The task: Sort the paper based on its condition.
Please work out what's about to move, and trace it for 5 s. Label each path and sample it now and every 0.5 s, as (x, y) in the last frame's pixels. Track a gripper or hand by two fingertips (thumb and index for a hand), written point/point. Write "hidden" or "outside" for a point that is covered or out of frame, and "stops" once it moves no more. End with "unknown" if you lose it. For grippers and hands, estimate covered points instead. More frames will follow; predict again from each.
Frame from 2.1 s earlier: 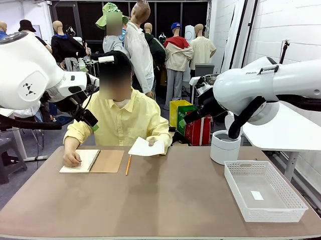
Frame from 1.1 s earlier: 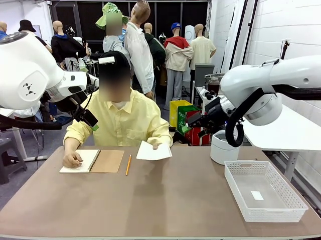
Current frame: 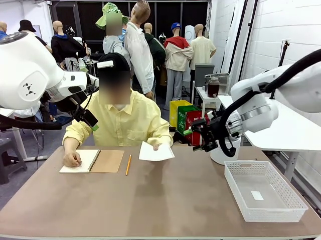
loose white paper sheet: (156, 152) (157, 152) (158, 152) (158, 152) (159, 151) (160, 151) (160, 151) (173, 157) (195, 166) (222, 168) (242, 170)
orange pencil: (128, 165) (128, 165) (128, 165) (128, 165) (128, 165) (128, 165) (128, 165) (128, 165) (128, 165) (128, 165) (117, 160)
hand on the left: (81, 162)/(78, 165) (81, 163)/(78, 166) (81, 163)/(78, 166) (82, 163)/(79, 166) (82, 163)/(79, 166) (82, 163)/(79, 166) (82, 163)/(79, 166) (82, 163)/(79, 166) (82, 163)/(79, 166) (82, 163)/(79, 166) (87, 158)/(83, 161)
hand on the right: (155, 149)/(156, 153) (155, 149)/(157, 153) (156, 149)/(158, 153) (157, 149)/(158, 153) (157, 149)/(159, 152) (157, 149)/(159, 152) (158, 149)/(159, 152) (153, 150)/(154, 154) (145, 153)/(147, 158) (134, 157)/(137, 161) (117, 157)/(119, 159)
robot's right gripper: (192, 150)/(184, 135) (181, 154)/(173, 139) (181, 153)/(173, 138) (174, 155)/(167, 139) (173, 152)/(167, 142) (171, 153)/(168, 147) (169, 151)/(169, 150) (170, 149)/(170, 149) (190, 152)/(189, 152) (222, 149)/(222, 149) (247, 157)/(247, 157)

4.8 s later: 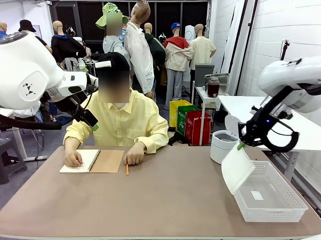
loose white paper sheet: (237, 167) (249, 175) (257, 180) (255, 179) (254, 181) (254, 184) (255, 188) (255, 191) (256, 194) stops
orange pencil: (127, 165) (102, 152) (78, 148) (70, 154) (71, 156) (74, 156) stops
hand on the left: (82, 163)/(79, 166) (94, 151)/(90, 154) (82, 152)/(79, 158) (79, 158)/(80, 164) (82, 161)/(82, 166) (84, 162)/(83, 167) stops
hand on the right: (125, 163)/(129, 164) (104, 148)/(104, 153) (95, 151)/(91, 159) (95, 151)/(88, 165) stops
robot's right gripper: (239, 151)/(239, 150) (257, 163)/(257, 162) (265, 172)/(265, 172) (262, 166)/(262, 166) (259, 170)/(259, 170) (261, 175)/(259, 174) (269, 176)/(255, 172) (276, 169)/(253, 164) stops

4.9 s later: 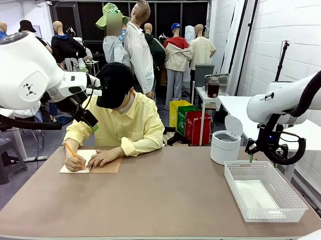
robot's right gripper: (275, 168)/(252, 163) (274, 165)/(251, 160) (261, 138)/(241, 139) (245, 128)/(233, 136) (245, 127)/(233, 135) (224, 114)/(213, 122) (213, 114)/(204, 123) (212, 111)/(204, 121) stops

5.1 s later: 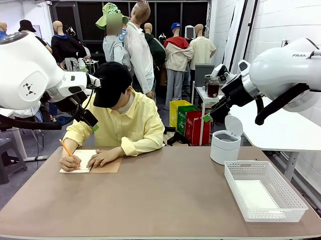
orange pencil: (70, 154) (68, 154) (68, 154) (68, 153) (67, 153) (66, 153) (65, 153) stops
hand on the left: (80, 162)/(78, 166) (79, 161)/(76, 166) (78, 161)/(75, 166) (79, 161)/(75, 166) (77, 161)/(74, 166) (75, 160)/(74, 166) (74, 160)/(73, 166) (74, 160)/(72, 166) stops

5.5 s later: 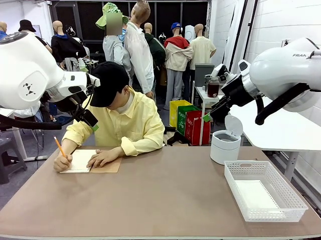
orange pencil: (62, 152) (60, 153) (60, 153) (60, 153) (59, 152) (58, 152) (57, 152) (57, 152) (70, 150) (92, 148) (111, 152)
hand on the left: (71, 160)/(69, 166) (69, 160)/(67, 166) (69, 160)/(67, 166) (68, 160)/(67, 166) (67, 160)/(66, 166) (67, 160)/(65, 166) (66, 160)/(63, 166) (65, 160)/(62, 166) (72, 156)/(68, 161) (89, 152)/(85, 156) (93, 152)/(89, 159)
hand on the right: (96, 151)/(87, 166) (96, 151)/(87, 166) (96, 151)/(87, 166) (96, 151)/(87, 166) (96, 151)/(87, 166) (96, 151)/(87, 166) (96, 151)/(87, 166) (96, 151)/(87, 166) (97, 149)/(87, 166) (99, 147)/(95, 156) (109, 149)/(111, 154)

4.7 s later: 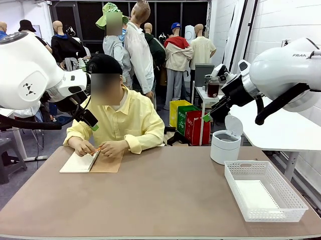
orange pencil: (101, 148) (117, 155) (134, 161) stops
white notebook page: (80, 161) (80, 160) (81, 160) (81, 159) (82, 159) (81, 159) (81, 160) (83, 158) (86, 152) (96, 139) (103, 127)
hand on the left: (95, 150)/(93, 154) (91, 154)/(87, 162) (86, 158)/(82, 169) (86, 158)/(83, 167) (89, 155)/(87, 164) (88, 156)/(87, 165) (88, 158)/(86, 168) (92, 157)/(88, 168) (100, 151)/(96, 159) (111, 132)/(110, 138) (115, 115)/(117, 119)
hand on the right: (100, 146)/(100, 151) (116, 151)/(118, 156) (131, 157)/(137, 160) (117, 149)/(119, 154) (102, 156)/(100, 164) (98, 158)/(96, 169) stops

